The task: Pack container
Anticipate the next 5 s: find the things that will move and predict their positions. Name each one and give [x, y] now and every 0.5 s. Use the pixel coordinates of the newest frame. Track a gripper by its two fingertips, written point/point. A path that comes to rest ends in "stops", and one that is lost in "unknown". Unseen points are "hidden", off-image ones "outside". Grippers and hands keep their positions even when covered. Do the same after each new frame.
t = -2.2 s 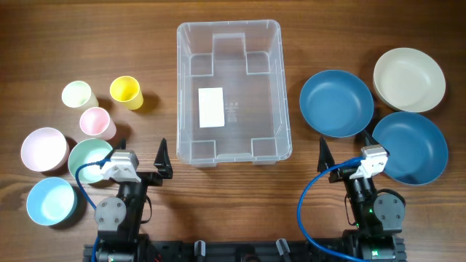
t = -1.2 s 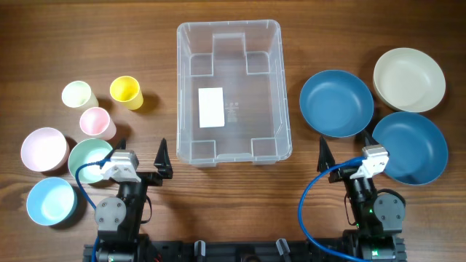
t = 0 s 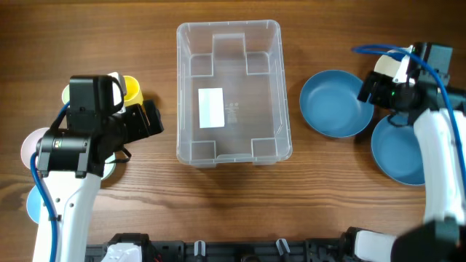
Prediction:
dark blue plate: [336, 103] [336, 103] [334, 91] [298, 73] [240, 68] [230, 76] [230, 79] stops
dark blue plate: [409, 148] [409, 148] [409, 148] [409, 148] [409, 148] [409, 148] [409, 148] [409, 148] [408, 156] stops
robot's left gripper: [119, 125]/[157, 114] [119, 124]/[158, 113] [119, 124]/[158, 112] [119, 124]/[158, 112] [119, 124]/[158, 112] [119, 124]/[158, 112] [119, 124]/[158, 112] [119, 124]/[158, 112] [119, 124]/[158, 112] [119, 124]/[158, 113] [46, 133]/[86, 107]
robot's right gripper: [364, 87]/[400, 100] [350, 100]/[375, 110] [355, 104]/[355, 105] [373, 61]/[374, 61] [271, 43]/[272, 43] [258, 68]/[264, 68] [371, 27]/[392, 34] [369, 76]/[383, 81] [375, 77]/[376, 77] [301, 16]/[301, 16] [225, 80]/[225, 80]

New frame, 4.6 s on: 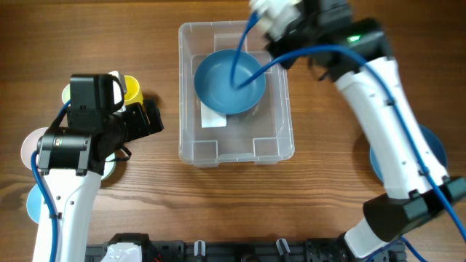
dark blue plate: [408, 158] [408, 158] [408, 158] [408, 158] [408, 158] [407, 160] [391, 135] [306, 50] [238, 46] [229, 76] [230, 76]
robot's left gripper: [119, 124]/[157, 113] [57, 134]/[97, 110] [66, 129]/[106, 107] [78, 122]/[119, 104] [79, 122]/[119, 103] [79, 122]/[119, 104] [79, 122]/[119, 104] [79, 122]/[120, 103] [79, 122]/[120, 103] [79, 122]/[120, 104] [115, 91]/[153, 80]
robot's right gripper: [267, 35]/[267, 34] [225, 89]/[225, 89] [218, 86]/[228, 68] [398, 68]/[416, 87] [372, 129]/[383, 144] [373, 135]/[377, 140] [377, 123]/[378, 124] [292, 38]/[292, 38] [214, 88]/[214, 88] [250, 51]/[272, 33] [330, 75]/[363, 89]

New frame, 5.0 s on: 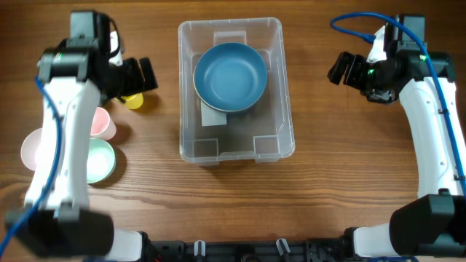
yellow cup: [127, 92] [127, 92] [125, 80] [182, 80] [240, 106] [262, 135] [267, 135] stops
pink cup: [98, 124] [98, 124] [98, 124] [98, 124] [98, 124] [98, 124] [98, 124] [98, 124] [99, 124] [135, 117] [195, 107]
robot's left gripper: [115, 91]/[153, 80] [130, 97]/[147, 91] [142, 86]/[142, 86] [181, 57]/[181, 57] [271, 106]/[271, 106] [270, 134]/[279, 137] [184, 52]/[220, 52] [94, 120]/[121, 102] [102, 124]/[122, 111] [114, 118]/[115, 117] [165, 70]/[165, 70]
robot's right gripper: [330, 75]/[363, 89] [330, 74]/[362, 87] [330, 74]/[362, 87] [331, 74]/[363, 87] [353, 76]/[384, 95] stops

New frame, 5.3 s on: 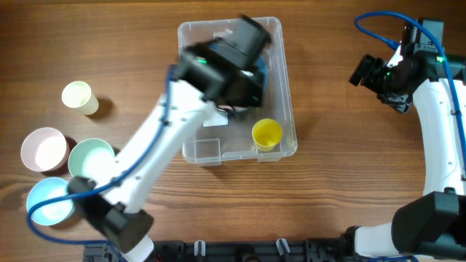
pink cup: [227, 101] [264, 123] [265, 131] [266, 133] [266, 133] [266, 133] [266, 133] [261, 135] hidden hidden hidden
cream cup: [80, 98] [80, 98] [80, 98] [85, 91] [93, 83] [116, 80] [243, 116] [260, 129] stops
robot's left gripper: [248, 94]/[248, 94] [279, 126]/[279, 126] [233, 109]/[258, 112] [64, 81]/[87, 64] [94, 95]/[98, 92] [127, 60]/[127, 59] [272, 120]/[272, 120] [270, 129]/[278, 131] [170, 85]/[182, 82] [109, 101]/[120, 95] [114, 114]/[125, 109]
robot's right gripper: [353, 78]/[384, 97] [353, 78]/[384, 98] [353, 79]/[384, 98] [353, 79]/[384, 98] [352, 80]/[384, 99] [352, 80]/[384, 99] [352, 82]/[384, 100] [352, 82]/[384, 100] [365, 90]/[371, 93] [312, 114]/[313, 115] [294, 120]/[295, 120]

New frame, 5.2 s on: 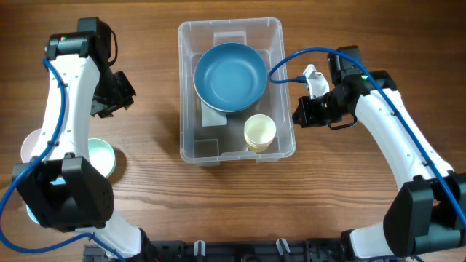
mint green bowl: [92, 161] [92, 161] [92, 161] [111, 142] [143, 112] [204, 115] [206, 133] stops
pale pink bowl: [45, 150] [45, 150] [45, 150] [45, 150] [45, 150] [45, 150] [45, 150] [45, 150] [50, 153] [121, 121] [184, 107]
robot's left gripper: [114, 114]/[125, 109] [102, 125]/[115, 118] [100, 158]/[122, 138] [110, 157]/[120, 147] [119, 136]/[119, 136] [226, 113]/[226, 113] [209, 122]/[220, 122] [29, 131]/[42, 114] [65, 147]/[73, 136] [94, 101]/[94, 101] [226, 110]/[226, 110]
robot's right gripper: [293, 120]/[294, 120] [296, 103]/[325, 102] [304, 101]/[334, 102] [304, 103]/[334, 104] stops

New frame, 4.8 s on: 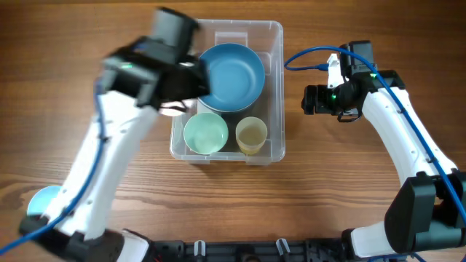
pale pink bowl: [173, 95] [200, 125] [206, 131] [206, 131] [206, 131] [206, 131] [206, 131] [206, 131] hidden hidden hidden
light blue bowl: [52, 210] [52, 210] [52, 210] [52, 210] [80, 190] [162, 98] [203, 122] [205, 130] stops
robot's left gripper: [197, 83]/[197, 83] [218, 126]/[235, 127] [75, 124]/[92, 109] [72, 202]/[79, 181] [76, 188]/[76, 188] [185, 81]/[185, 81] [217, 116]/[228, 115] [226, 104]/[226, 104] [218, 111]/[218, 111] [116, 69]/[119, 68] [87, 78]/[91, 75]
robot's right gripper: [304, 105]/[334, 106] [304, 105]/[334, 107] [304, 105]/[334, 107] [304, 106]/[334, 107] [304, 106]/[335, 108] [304, 106]/[334, 107] [304, 106]/[334, 108] [304, 106]/[335, 108] [304, 106]/[335, 108] [312, 76]/[332, 78] [273, 59]/[289, 57]

